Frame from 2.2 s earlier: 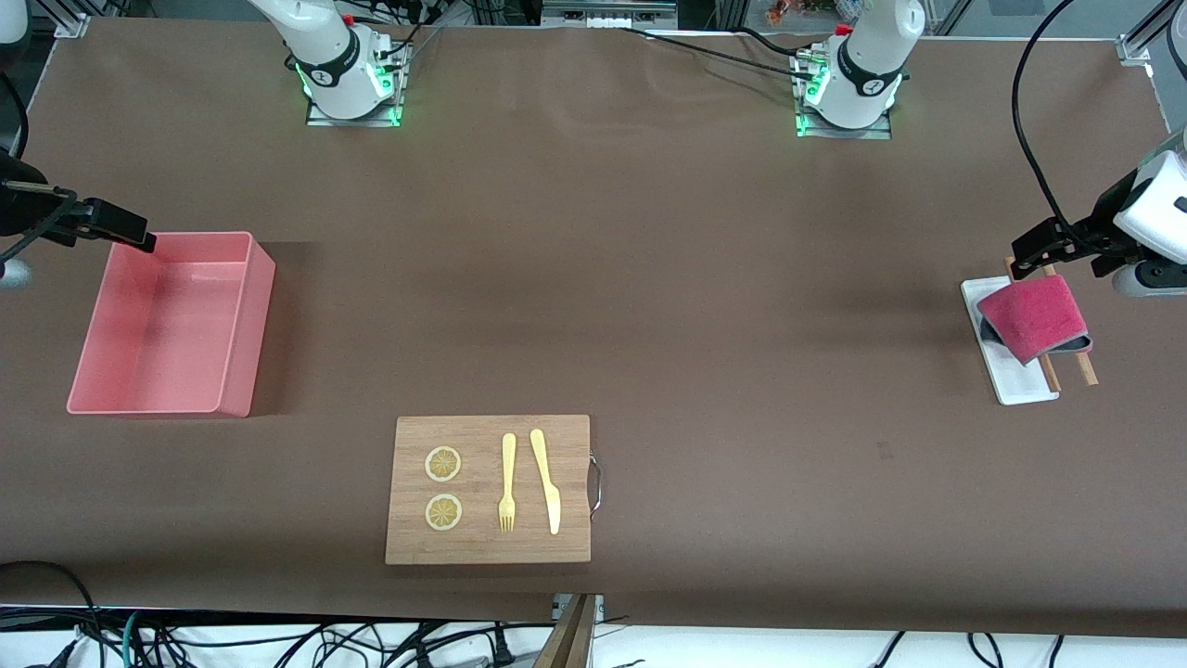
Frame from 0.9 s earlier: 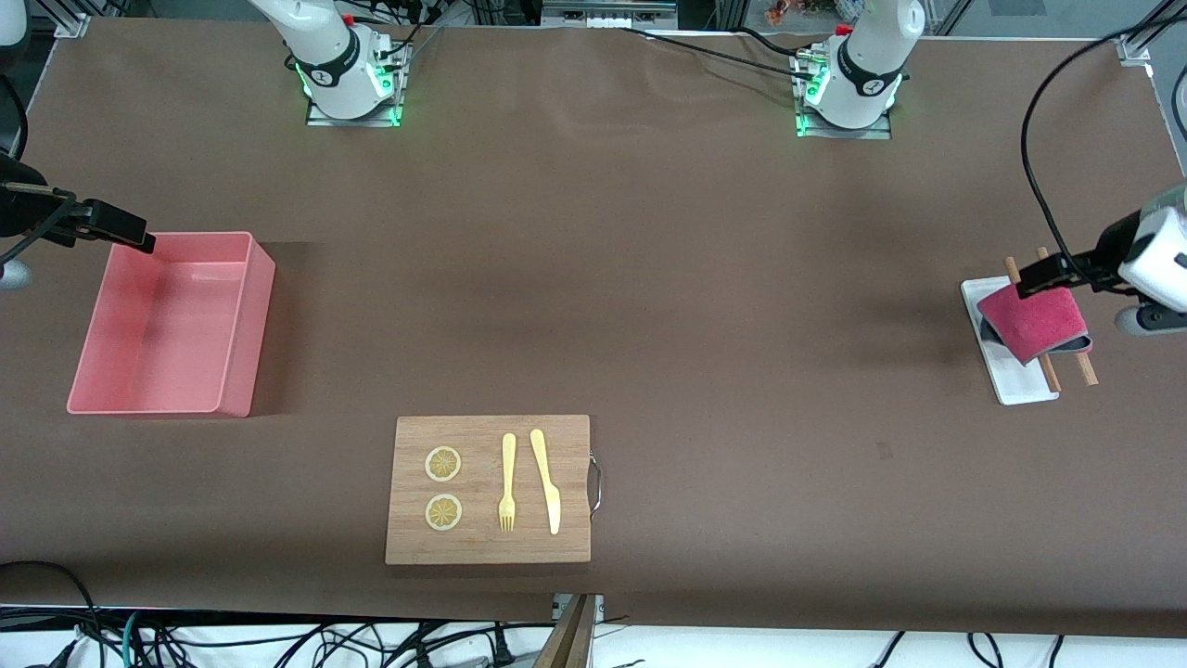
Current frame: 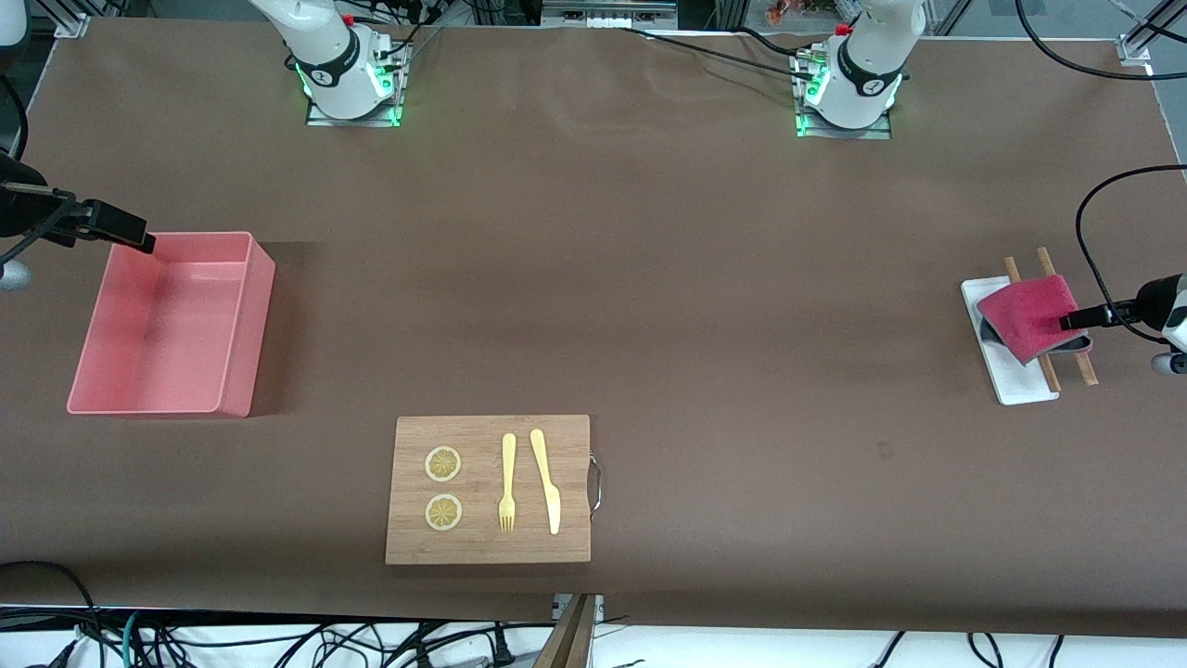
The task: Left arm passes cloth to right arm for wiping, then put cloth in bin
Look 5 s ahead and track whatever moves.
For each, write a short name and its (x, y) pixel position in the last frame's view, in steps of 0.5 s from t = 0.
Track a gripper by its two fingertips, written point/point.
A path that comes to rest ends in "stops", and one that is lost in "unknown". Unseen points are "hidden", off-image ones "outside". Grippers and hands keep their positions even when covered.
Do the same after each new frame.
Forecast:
pink and grey cloth: (1033, 317) (1033, 317) (1037, 320) (1041, 322) (1029, 325) (937, 317) (760, 305) (611, 302) (523, 293) (497, 291) (496, 291)
robot's left gripper: (1065, 324)/(1116, 316) (1060, 328)/(1084, 325) (1072, 332)/(1086, 331) (1082, 333)/(1085, 332) (1096, 331)/(1099, 331) (962, 332)/(965, 331) (770, 304)/(773, 302) (616, 320)/(619, 319) (523, 292)/(525, 290) (507, 296)/(509, 294) (505, 296)/(507, 294)
robot's right gripper: (77, 240)/(149, 246) (78, 241)/(149, 246) (77, 241)/(149, 246) (77, 241)/(149, 246) (76, 241)/(148, 247) (74, 240)/(146, 247) (108, 259)/(175, 264) (205, 292)/(256, 302) (331, 300)/(381, 322) (367, 306)/(415, 329) (403, 300)/(448, 325)

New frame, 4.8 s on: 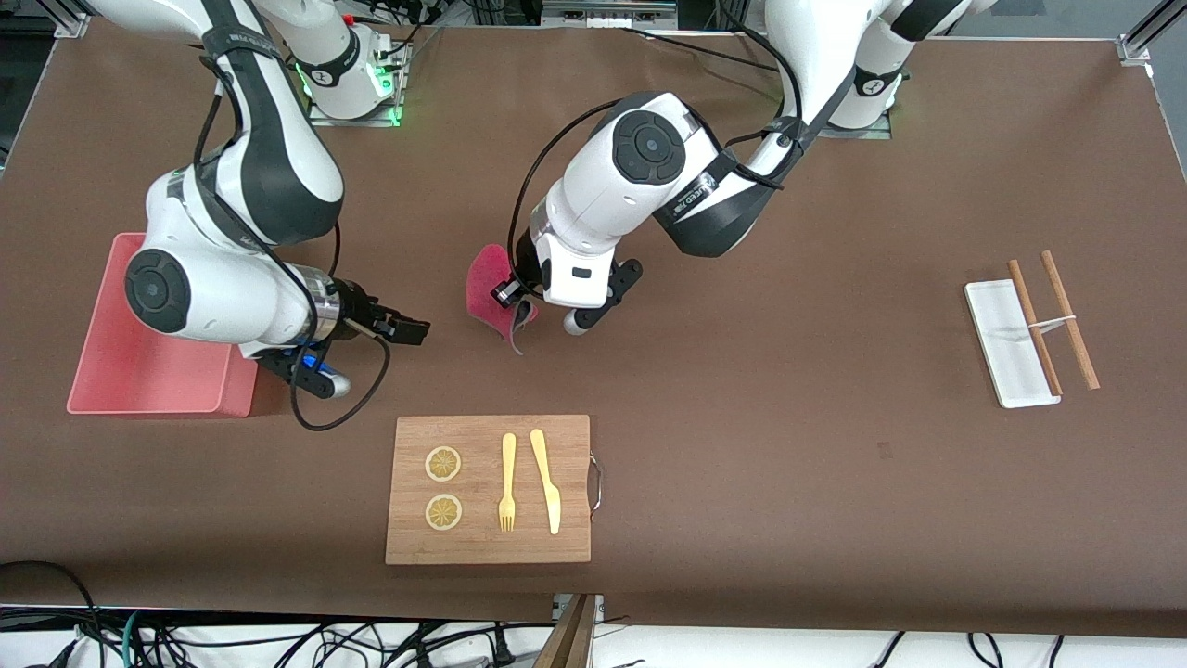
pink and grey cloth: (497, 291) (495, 291) (490, 290) (471, 288) (470, 287) (472, 286) (473, 286) (477, 290) (480, 304) (512, 295) (502, 298)
robot's left gripper: (506, 296)/(508, 294) (504, 295)/(506, 294) (500, 295)/(502, 293) (479, 292)/(481, 290) (479, 293)/(480, 291) (479, 293)/(480, 291) (479, 294)/(481, 292) (483, 305)/(489, 297) (497, 333)/(518, 302) (636, 353)/(678, 308) (795, 302)/(857, 279)
robot's right gripper: (377, 305)/(425, 328) (414, 297)/(455, 326) (432, 294)/(462, 331) (445, 283)/(467, 323) (445, 274)/(465, 317) (462, 274)/(475, 310) (476, 284)/(481, 298) (480, 289)/(480, 290) (487, 285)/(487, 286) (508, 266)/(508, 267) (472, 287)/(472, 287)

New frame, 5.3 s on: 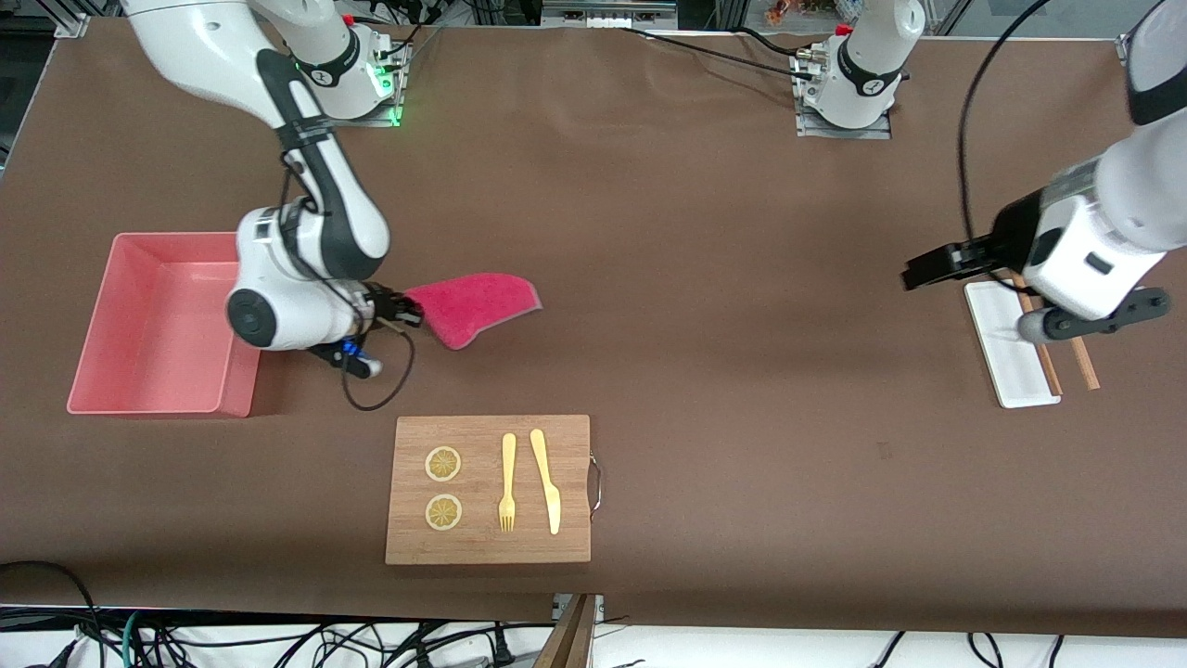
pink and grey cloth: (473, 306) (374, 313) (321, 323) (330, 332) hidden hidden (473, 328) (432, 330) (369, 326) (292, 301) (215, 275)
robot's left gripper: (905, 280)/(972, 265) (930, 274)/(1002, 267) (978, 287)/(1052, 288) (988, 279)/(1063, 280) (1006, 276)/(1081, 276) stops
robot's right gripper: (414, 301)/(415, 302) (314, 306)/(315, 306) (253, 314)/(255, 314) (365, 313)/(366, 314) (468, 316)/(468, 316) (515, 314)/(516, 315) (463, 313)/(463, 314) (368, 329)/(369, 330) (303, 335)/(304, 335) (263, 325)/(264, 325) (173, 267)/(174, 267)

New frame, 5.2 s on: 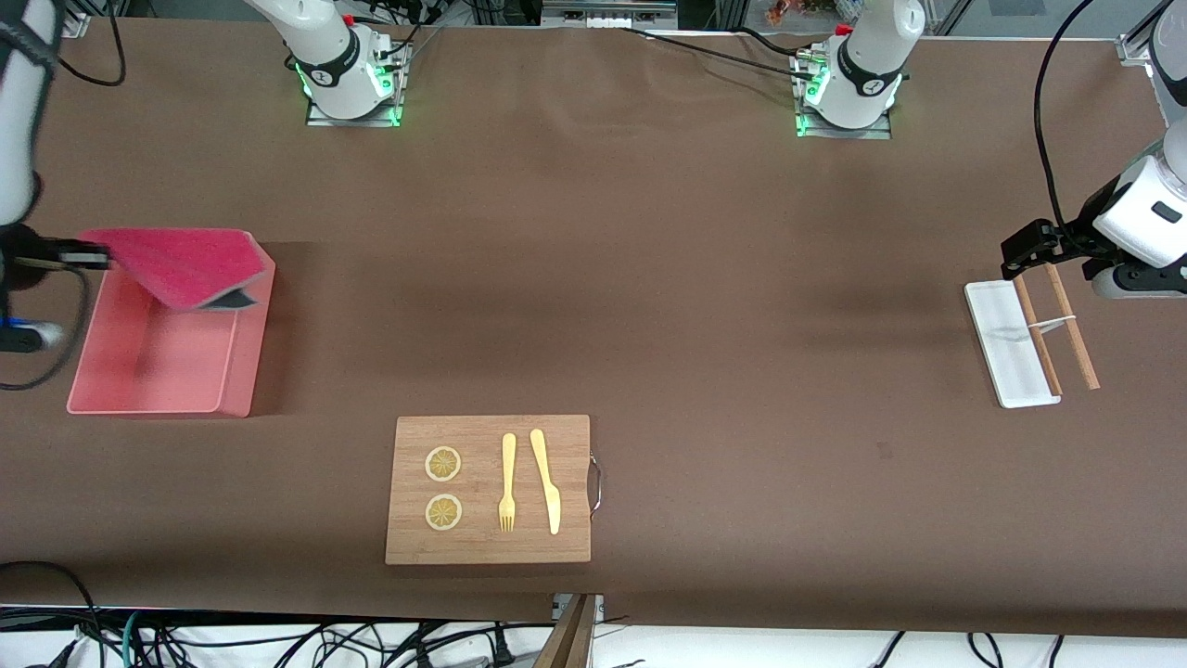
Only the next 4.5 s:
pink and grey cloth: (185, 265) (149, 277) (156, 298) (173, 308) (190, 312) (208, 315) stops
robot's right gripper: (113, 251)/(114, 251) (64, 249)/(65, 249) (111, 280)/(112, 280) (150, 300)/(152, 300) (126, 310)/(164, 311) (84, 294)/(145, 288) (84, 237)/(158, 222) (57, 215)/(136, 200) (82, 202)/(161, 199) (83, 202)/(161, 200)

